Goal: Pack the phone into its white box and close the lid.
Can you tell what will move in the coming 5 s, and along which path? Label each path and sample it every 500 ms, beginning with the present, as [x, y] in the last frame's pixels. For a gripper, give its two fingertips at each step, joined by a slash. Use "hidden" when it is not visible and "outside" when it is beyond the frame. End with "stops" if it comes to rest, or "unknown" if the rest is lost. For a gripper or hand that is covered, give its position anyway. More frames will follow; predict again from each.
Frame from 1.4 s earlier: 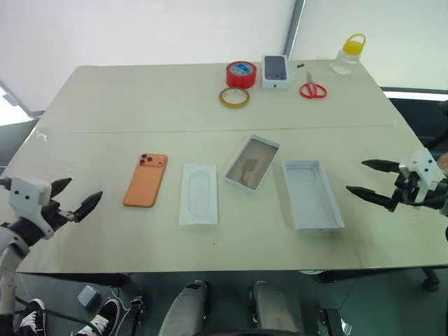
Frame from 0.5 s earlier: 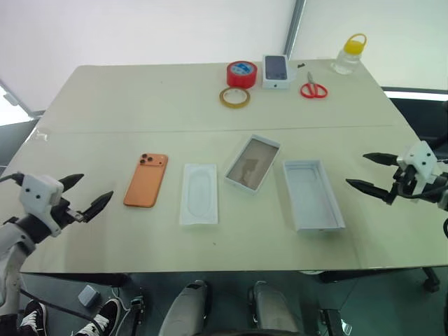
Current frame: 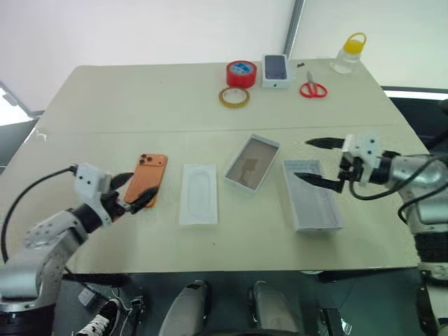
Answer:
white insert tray: [199, 194] [203, 194] [206, 194] [209, 195] [206, 194] [189, 176] [186, 165] [201, 159] [217, 166] [223, 177] [226, 179]
white box base with brown interior: [253, 164] [255, 164] [257, 164] [257, 164] [255, 164] [253, 164] [240, 162] [228, 177] stops
left gripper: [134, 174]/[158, 187] [163, 181]/[177, 190] [193, 189]/[196, 194] [202, 194]/[200, 197] [196, 193]/[194, 197] [177, 176]/[176, 180] [175, 165]/[173, 169] [189, 160]/[187, 164] [205, 167]/[203, 171] [215, 173]/[213, 177] [178, 157]/[189, 159]
right gripper: [305, 142]/[293, 174] [295, 140]/[285, 173] [285, 139]/[276, 172] [274, 142]/[267, 176] [258, 154]/[251, 186] [244, 168]/[237, 188] [235, 182]/[230, 189] [224, 194]/[222, 211] [260, 172]/[256, 193] [266, 153]/[257, 173] [230, 166]/[229, 172]

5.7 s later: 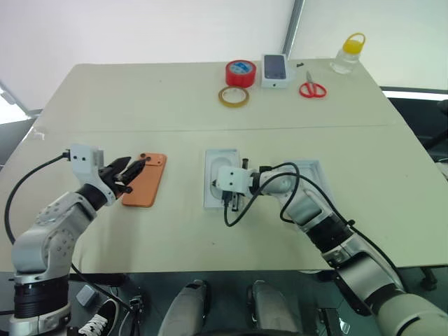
orange phone: [146, 180] [146, 180] [140, 181] [149, 181] [152, 178] [154, 174] [150, 174] [145, 176] [151, 178] [153, 176] [159, 172]
left gripper: [131, 157]/[146, 160] [114, 172]/[113, 176] [129, 181]/[126, 185] [144, 183]/[139, 187] [153, 182]/[150, 186] [154, 180]/[151, 184] [152, 180]/[150, 185] [150, 179]/[147, 184] [156, 180]/[153, 185] [158, 178]/[156, 182] [164, 174]/[161, 179]
right gripper: [212, 182]/[212, 185] [176, 155]/[176, 158] [153, 180]/[153, 183] [155, 184]/[155, 186] [159, 184]/[159, 187] [160, 184]/[160, 187] [160, 180]/[160, 183] [167, 166]/[167, 174] [200, 184]/[200, 210] [210, 200]/[210, 211] [209, 202]/[208, 206]

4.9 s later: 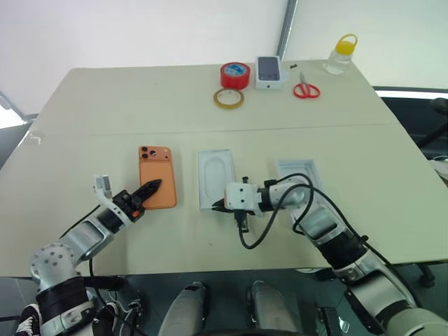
orange phone: [157, 177] [166, 153] [185, 160] [203, 167] [207, 169] [214, 171] [236, 178] [267, 190] [262, 189] [259, 189] [258, 188]
white insert tray: [216, 179] [203, 169] [205, 169] [206, 169] [206, 169] [214, 171] [236, 179] [267, 191] [262, 190] [259, 190] [258, 189]
white box base with brown interior: [216, 181] [203, 171] [205, 171] [206, 171] [206, 171] [214, 173] [236, 180] [267, 192] [263, 190] [260, 190] [258, 189]
white box lid with phone picture: [307, 194] [309, 195] [310, 195] [311, 196] [312, 196] [314, 197] [322, 198] [337, 201] [335, 200] [337, 199] [337, 196]
left gripper: [162, 179]/[159, 184] [171, 155]/[169, 160] [186, 156]/[182, 162] [200, 157]/[195, 163] [188, 160]/[186, 164] [187, 167]/[187, 170] [218, 178]/[218, 180] [247, 189]/[247, 192] [243, 186]/[242, 188] [225, 172]/[224, 175] [209, 166]/[209, 169]
right gripper: [212, 204]/[211, 209] [196, 194]/[195, 197] [214, 184]/[212, 193] [233, 174]/[229, 188] [235, 168]/[233, 178] [238, 166]/[238, 169] [255, 173]/[255, 176] [285, 183]/[285, 186] [281, 185]/[281, 188] [286, 174]/[286, 176] [292, 155]/[291, 158]

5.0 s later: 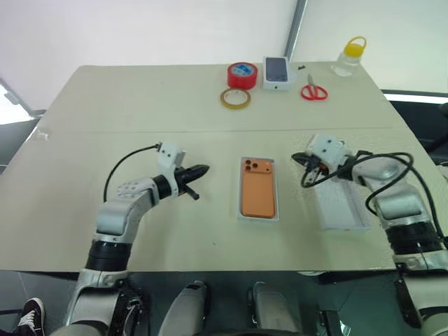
white box lid with phone picture: [337, 196] [337, 196] [337, 196] [337, 196] [337, 196] [335, 192] [334, 188] [306, 141] [274, 139] [250, 155] [226, 172]
left gripper: [209, 166]/[209, 169] [187, 155]/[204, 174] [183, 164]/[196, 192] [182, 164]/[196, 192] [188, 166]/[202, 194] [186, 165]/[202, 191] [187, 162]/[203, 189] [186, 157]/[203, 183] [188, 155]/[203, 176] [191, 157]/[201, 171] [193, 159]/[200, 166]
right gripper: [292, 155]/[291, 158] [307, 170]/[290, 191] [308, 199]/[294, 213] [308, 179]/[295, 197] [309, 183]/[294, 196] [313, 192]/[311, 196] [311, 188]/[309, 192] [286, 140]/[285, 144] [256, 134]/[255, 137] [236, 146]/[235, 149] [217, 159]/[216, 161]

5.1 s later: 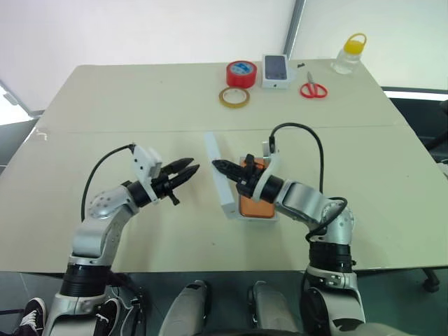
white box lid with phone picture: [221, 175] [229, 177] [237, 179] [245, 180] [242, 180] [242, 181] [250, 181] [259, 184] stops
left gripper: [194, 159]/[199, 165] [211, 162]/[213, 165] [227, 162]/[229, 164] [248, 162]/[249, 165] [224, 162]/[226, 165] [210, 165]/[212, 167] [229, 175]/[230, 178] [236, 180]/[237, 183] [238, 180]/[239, 183] [238, 178]/[239, 182] [238, 175]/[239, 178]
right gripper: [213, 161]/[212, 164] [234, 157]/[233, 161] [258, 153]/[258, 157] [283, 149]/[283, 154] [279, 157]/[279, 161] [275, 165]/[274, 168] [272, 173]/[272, 176] [280, 176]/[279, 179] stops

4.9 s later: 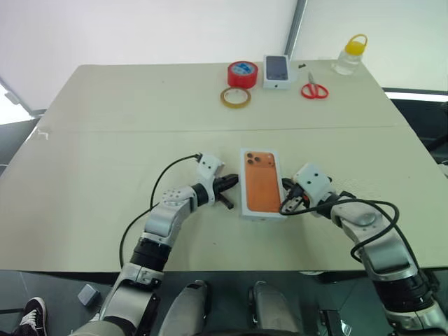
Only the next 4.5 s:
left gripper: [238, 176]/[239, 179] [237, 172]/[238, 176] [234, 167]/[235, 169] [236, 163]/[237, 165] [235, 156]/[236, 158] [249, 151]/[250, 153] [243, 168]/[244, 170] [237, 185]/[238, 188] [236, 189]/[236, 192] [237, 184]/[237, 187]
right gripper: [283, 178]/[282, 181] [281, 178]/[280, 181] [286, 175]/[284, 177] [286, 168]/[285, 171] [278, 165]/[277, 167] [269, 156]/[268, 159] [276, 172]/[274, 175] [282, 188]/[281, 190] [283, 191]/[282, 194] [281, 187]/[280, 190]

